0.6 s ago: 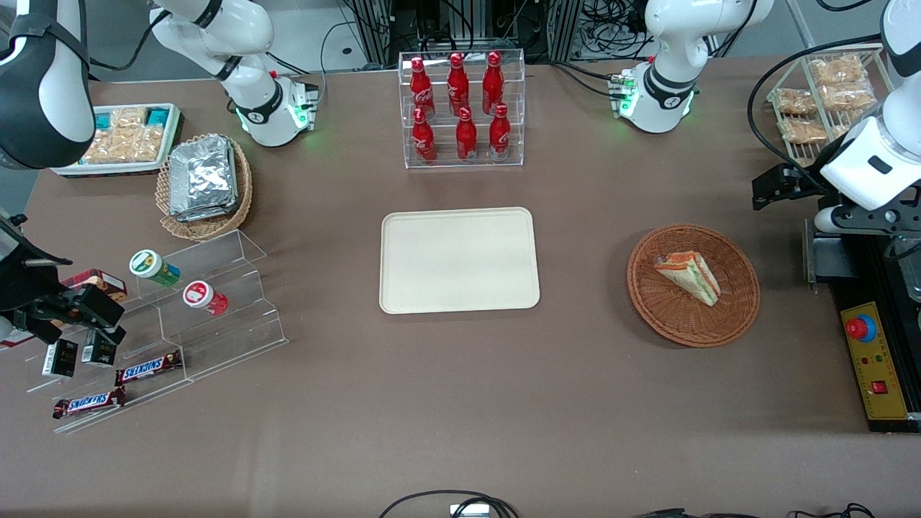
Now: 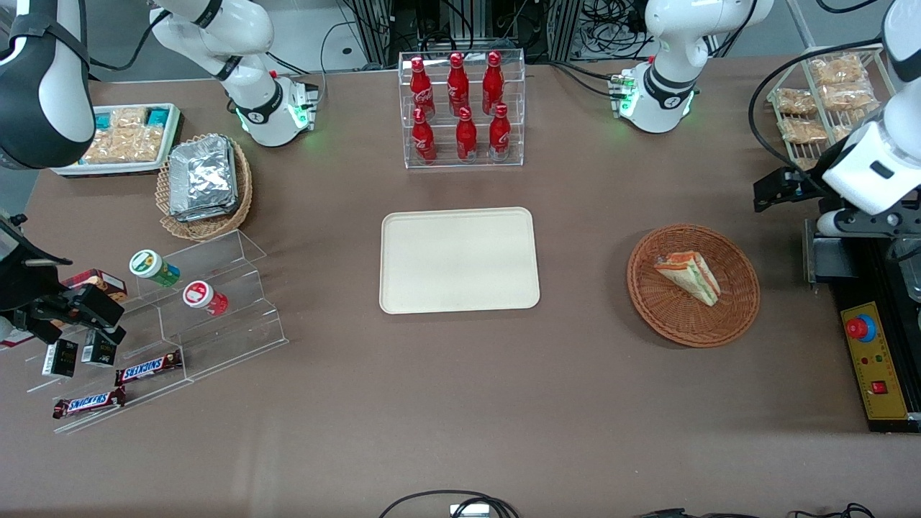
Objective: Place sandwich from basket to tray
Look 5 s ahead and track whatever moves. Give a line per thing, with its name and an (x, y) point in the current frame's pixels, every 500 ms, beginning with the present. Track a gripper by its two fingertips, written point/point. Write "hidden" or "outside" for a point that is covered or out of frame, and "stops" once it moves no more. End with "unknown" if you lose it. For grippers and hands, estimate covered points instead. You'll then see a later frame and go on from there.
wrapped triangular sandwich: (691, 275) (691, 275) (691, 275) (691, 275) (691, 275) (691, 275) (693, 274) (698, 270) (695, 268) (631, 272) (558, 255)
gripper: (758, 207)/(818, 208) (724, 238)/(773, 229) (700, 256)/(740, 240) (687, 266)/(720, 244) (682, 276)/(711, 251) (676, 280)/(702, 255) (680, 278)/(700, 258) (687, 273)/(696, 264) (694, 264)/(701, 259) (621, 253)/(630, 251) (547, 233)/(556, 234)

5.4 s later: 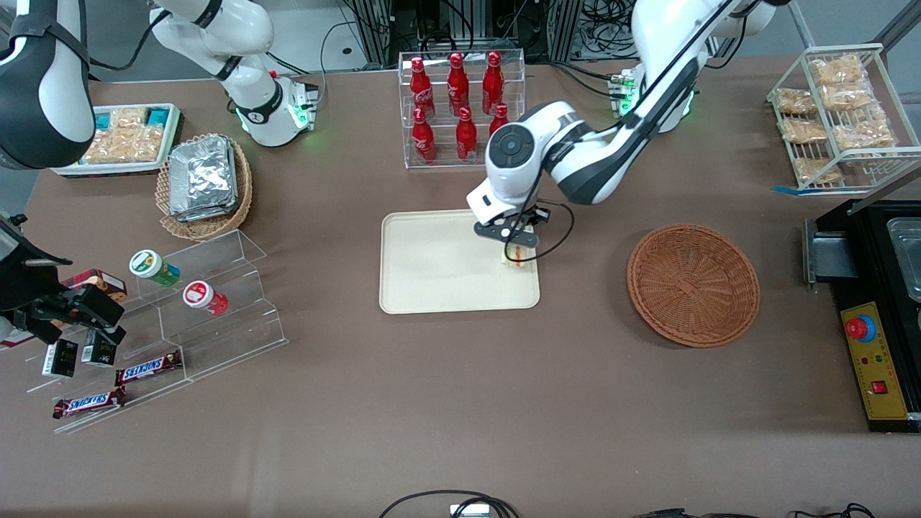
wrapped triangular sandwich: (517, 242) (503, 245) stops
gripper: (515, 224)/(523, 225) (499, 237)/(507, 238) (495, 238)/(503, 239) (477, 243)/(511, 246) (473, 248)/(510, 249) (473, 249)/(511, 249) (493, 262)/(534, 257) (552, 285)/(597, 272) (628, 288)/(676, 273) (695, 261)/(750, 249) (771, 210)/(832, 204)

